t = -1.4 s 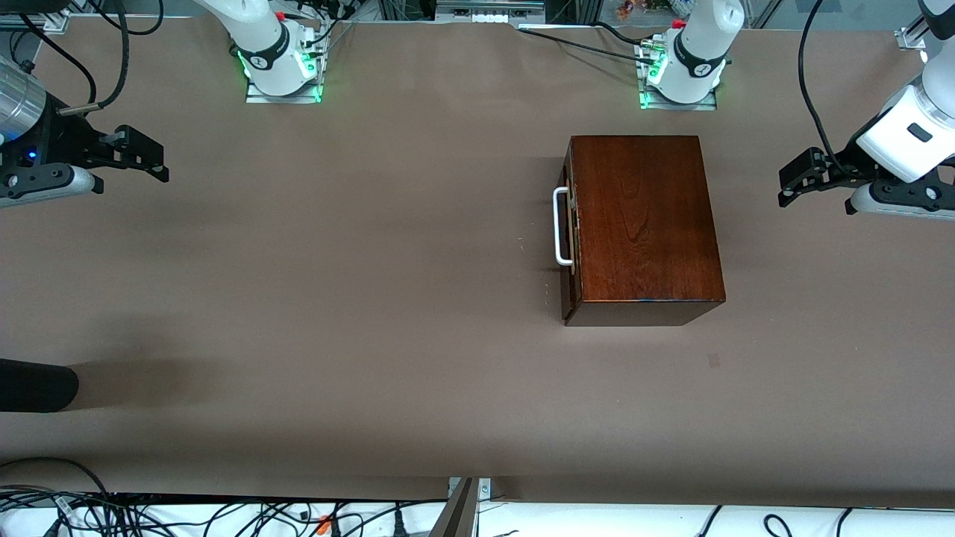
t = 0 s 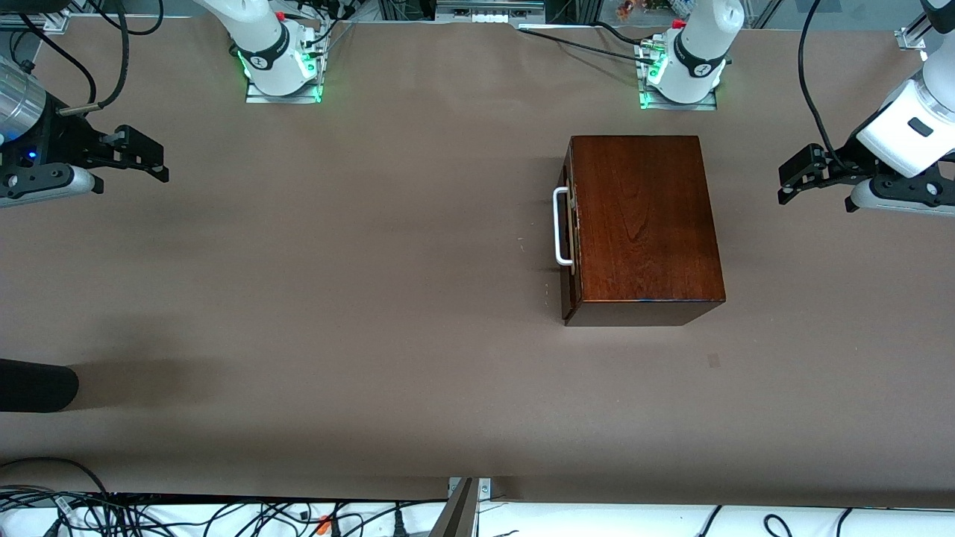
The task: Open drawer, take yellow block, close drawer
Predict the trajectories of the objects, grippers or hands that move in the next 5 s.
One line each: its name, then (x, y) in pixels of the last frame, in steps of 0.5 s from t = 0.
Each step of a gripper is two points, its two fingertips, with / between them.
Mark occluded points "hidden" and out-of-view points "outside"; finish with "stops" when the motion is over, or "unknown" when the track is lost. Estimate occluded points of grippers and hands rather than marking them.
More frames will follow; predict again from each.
robot's left gripper: (782, 199)/(845, 205) (753, 192)/(815, 197) (636, 163)/(695, 164) (532, 152)/(587, 150) (503, 184)/(552, 179) (504, 211)/(550, 207) (514, 223)/(557, 219) (520, 229)/(562, 226) (522, 232)/(563, 229) stops

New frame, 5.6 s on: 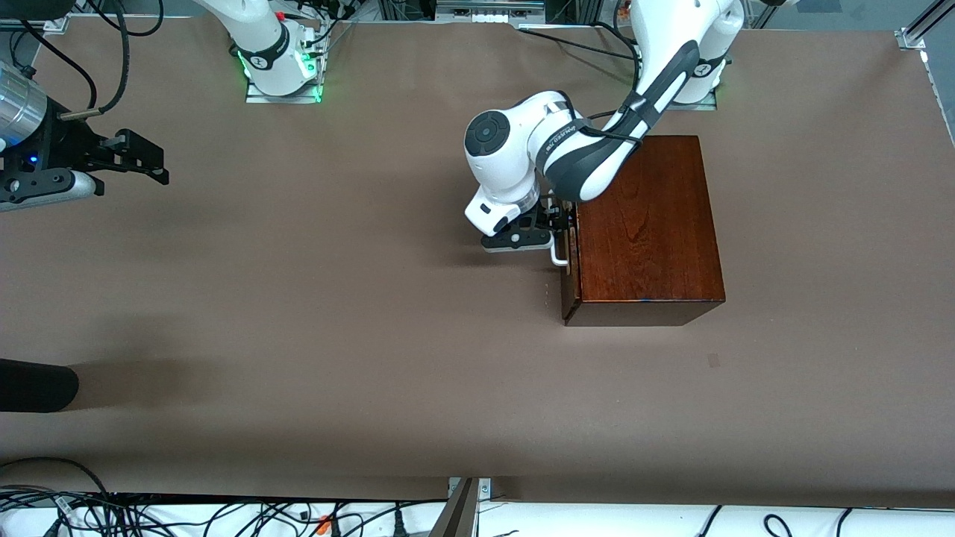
wooden drawer with white handle: (622, 227) (608, 227) (590, 227) (581, 227) (575, 227) (570, 227) (566, 227) stops
yellow block: hidden hidden (558, 212) (550, 212) (544, 212) (539, 212) (534, 212) stops
robot's left gripper: (512, 237)/(554, 234) (497, 236)/(539, 234) (480, 233)/(521, 233) (470, 232)/(511, 232) (464, 232)/(505, 232) (458, 232)/(499, 231) (441, 229)/(484, 229) (446, 217)/(494, 215) (562, 192)/(621, 189) (668, 178)/(729, 178) (784, 175)/(845, 177)
robot's right gripper: (105, 189)/(164, 180) (105, 189)/(164, 180) (105, 189)/(164, 180) (105, 189)/(164, 180) (105, 189)/(164, 180) (105, 189)/(164, 180) (105, 189)/(164, 180) (104, 189)/(163, 180) (103, 190)/(162, 180) (126, 200)/(184, 188) (178, 196)/(235, 178)

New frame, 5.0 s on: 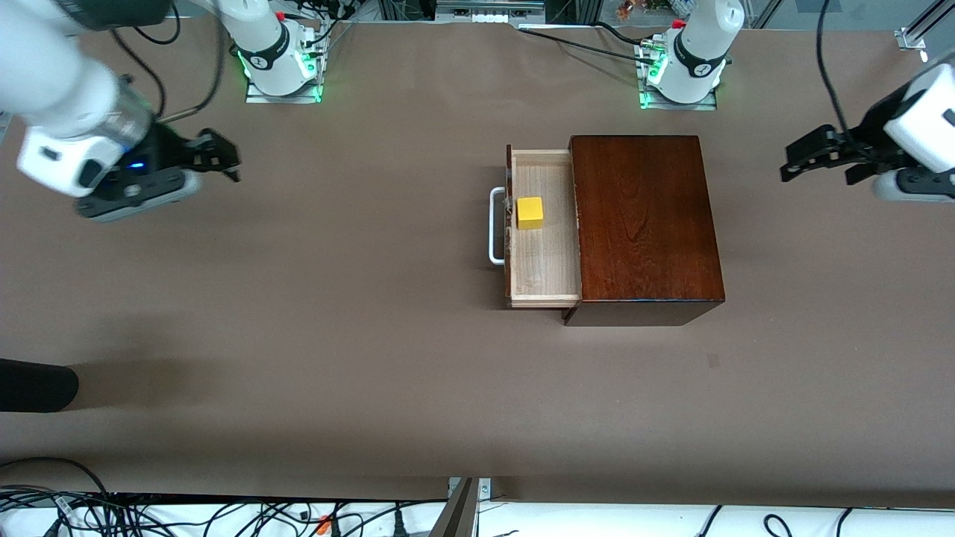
yellow block: (530, 212) (530, 212) (530, 212) (530, 212) (530, 212) (530, 212) (530, 212) (530, 212) (530, 212) (525, 201) (495, 199)
robot's left gripper: (783, 175)/(843, 177) (777, 191)/(836, 193) (770, 193)/(829, 196) (771, 193)/(829, 196) (771, 192)/(830, 195) (771, 192)/(830, 195) (770, 192)/(829, 195) (773, 193)/(833, 195) stops
robot's right gripper: (176, 196)/(233, 178) (241, 190)/(294, 165) (369, 190)/(406, 154) (466, 218)/(479, 174) (513, 213)/(517, 172) (520, 225)/(522, 185) (529, 218)/(527, 180) (531, 226)/(530, 189) (532, 221)/(530, 199) (528, 213)/(527, 191) (502, 203)/(506, 178)

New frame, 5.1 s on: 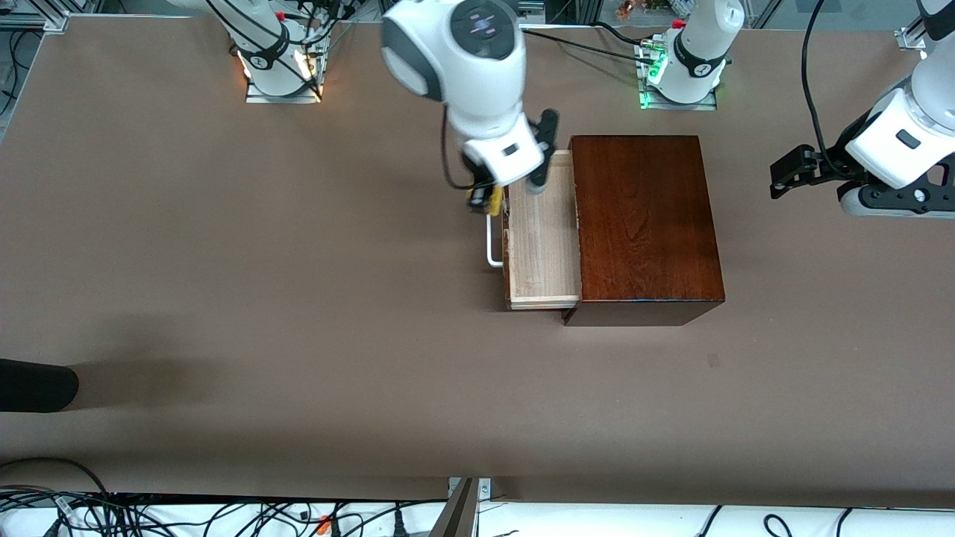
wooden drawer with white handle: (560, 228) (560, 228) (560, 228) (560, 228) (560, 228) (560, 228) (561, 228) (562, 228) (585, 227) (610, 227) (627, 227)
yellow block: (488, 198) (370, 240) (282, 272) (238, 265) (248, 265) (253, 266) (258, 267) stops
robot's left gripper: (774, 192)/(837, 195) (702, 185)/(761, 196) (606, 169)/(659, 192) (490, 140)/(529, 174) (474, 157)/(486, 199) (491, 189)/(488, 229) (497, 204)/(493, 243) (500, 206)/(497, 245) (524, 205)/(524, 245) (551, 212)/(555, 253) (567, 217)/(573, 258)
robot's right gripper: (483, 210)/(490, 184) (356, 261)/(374, 234) (258, 281)/(282, 257) (215, 269)/(241, 251) (228, 267)/(252, 256) (241, 258)/(265, 255) (254, 267)/(276, 265) (253, 271)/(275, 270) (248, 271)/(273, 270) (212, 280)/(252, 279) (158, 251)/(206, 248)

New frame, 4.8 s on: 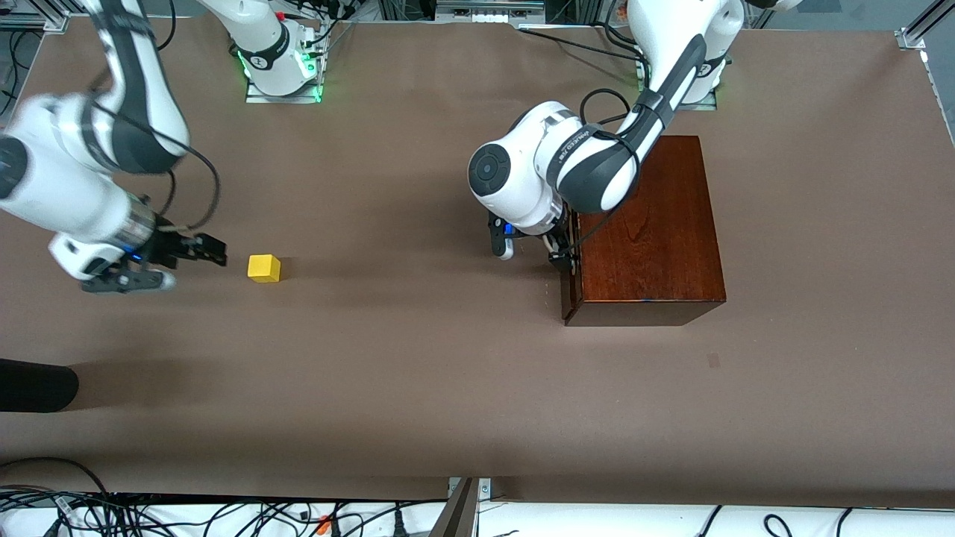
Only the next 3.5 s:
robot's left gripper: (567, 217)/(572, 258) (562, 219)/(570, 260) (512, 209)/(536, 241) (542, 196)/(592, 213) (698, 202)/(764, 203) (771, 206)/(834, 208) stops
robot's right gripper: (176, 264)/(221, 261) (125, 220)/(178, 216) (108, 207)/(164, 202) (92, 207)/(151, 202) stops

